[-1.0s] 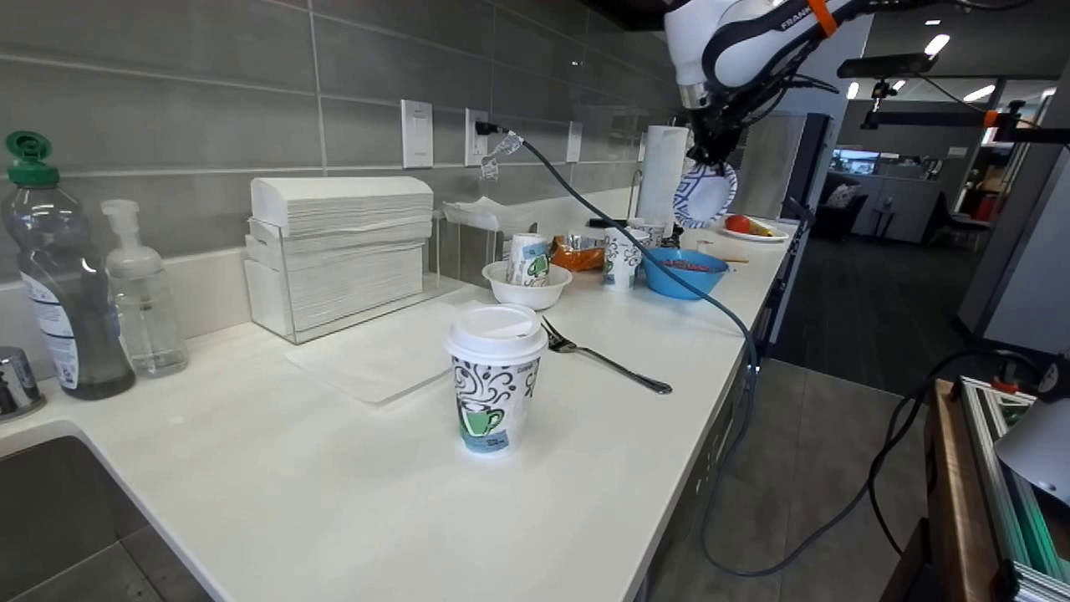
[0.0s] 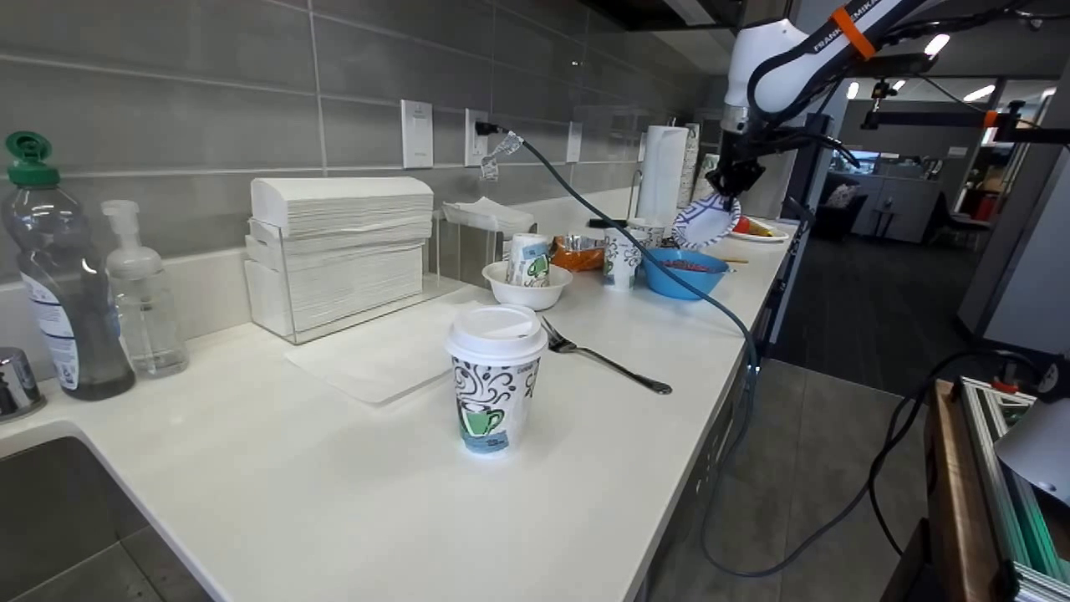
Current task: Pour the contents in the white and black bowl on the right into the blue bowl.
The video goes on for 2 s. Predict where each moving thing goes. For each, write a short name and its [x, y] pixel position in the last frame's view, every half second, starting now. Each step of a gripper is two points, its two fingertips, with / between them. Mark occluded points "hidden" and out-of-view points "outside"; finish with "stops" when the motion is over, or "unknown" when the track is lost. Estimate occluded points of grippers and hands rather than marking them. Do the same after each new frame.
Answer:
patterned paper bowl: [704, 219] [714, 230] [711, 237] [706, 241] [702, 243]
gripper: [729, 209]/[728, 209] [745, 221]/[744, 221] [744, 235]/[743, 235] [731, 243]/[729, 242] [743, 234]/[722, 230]

